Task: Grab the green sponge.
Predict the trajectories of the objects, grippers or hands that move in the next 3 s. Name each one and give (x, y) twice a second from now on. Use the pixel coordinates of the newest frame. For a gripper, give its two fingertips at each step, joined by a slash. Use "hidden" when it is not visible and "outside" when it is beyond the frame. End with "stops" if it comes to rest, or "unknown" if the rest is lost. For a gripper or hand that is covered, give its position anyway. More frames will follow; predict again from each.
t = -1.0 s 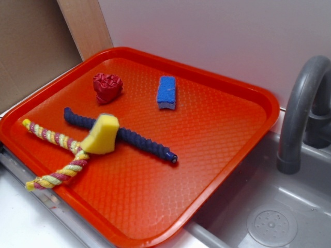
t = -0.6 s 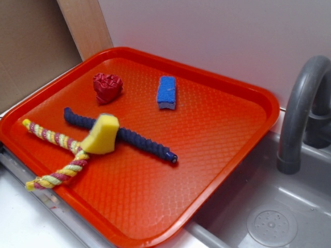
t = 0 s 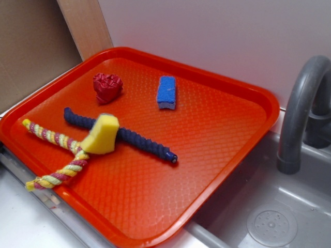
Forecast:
yellow sponge with green pad: (101, 135) (101, 135) (101, 135) (102, 137) (102, 139) (99, 132) (85, 94)
black robot gripper: outside (54, 97)/(11, 52) (81, 130)/(43, 84) (94, 141)/(67, 105) (108, 152)/(90, 126) (111, 148)/(97, 126) (99, 106)/(83, 86)

